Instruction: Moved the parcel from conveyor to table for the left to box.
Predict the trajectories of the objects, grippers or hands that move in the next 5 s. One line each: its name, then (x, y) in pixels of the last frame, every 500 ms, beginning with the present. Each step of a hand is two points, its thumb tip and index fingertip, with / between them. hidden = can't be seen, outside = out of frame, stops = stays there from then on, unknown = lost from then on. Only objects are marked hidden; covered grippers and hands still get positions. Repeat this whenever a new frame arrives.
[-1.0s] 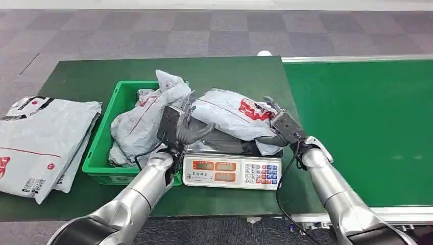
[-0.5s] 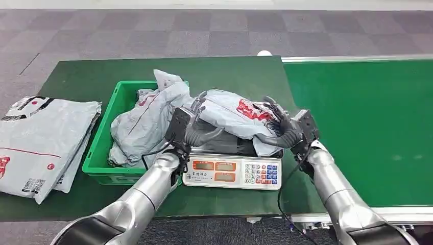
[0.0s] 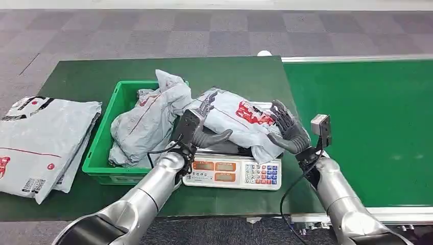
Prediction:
white mailer parcel with red logo: (235, 120) (238, 121) (239, 122) (239, 123) (239, 126) (239, 129) (241, 129) (244, 123) (237, 107) (191, 74) (141, 88)
left robot hand: (231, 131)/(218, 91) (237, 140)/(228, 99) (236, 143)/(233, 104) (238, 142)/(237, 108) (242, 142)/(242, 118) (246, 142)/(247, 128) (252, 139)/(254, 130) (260, 133)/(263, 124) (260, 114)/(263, 104) (215, 76)/(216, 68) (160, 87)/(160, 78)
right robot hand: (269, 135)/(275, 101) (288, 127)/(299, 106) (295, 127)/(318, 103) (291, 124)/(319, 96) (291, 117)/(318, 89) (290, 110)/(318, 82) (288, 110)/(315, 81) (286, 113)/(312, 84) (291, 116)/(313, 90) (293, 130)/(317, 102) (298, 135)/(322, 107)

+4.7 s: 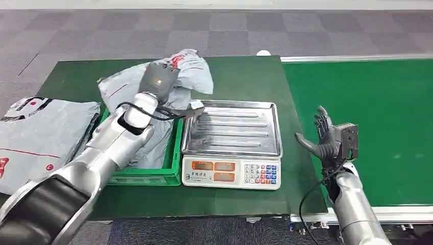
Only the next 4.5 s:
white mailer parcel with red logo: (156, 80) (131, 94) (121, 102) (129, 100) stops
left robot hand: (177, 78)/(178, 70) (148, 93)/(147, 83) (135, 99)/(135, 87) (147, 92)/(149, 74) (165, 100)/(165, 68) (185, 115)/(185, 75) (203, 108)/(196, 73) (220, 101)/(207, 72) (231, 115)/(214, 83) (241, 129)/(223, 93)
right robot hand: (296, 134)/(320, 106) (300, 135)/(323, 107) (303, 134)/(327, 107) (305, 132)/(329, 106) (302, 130)/(327, 103) (291, 123)/(317, 95) (272, 115)/(298, 86) (253, 107)/(279, 77) (256, 112)/(282, 83) (260, 119)/(285, 89)

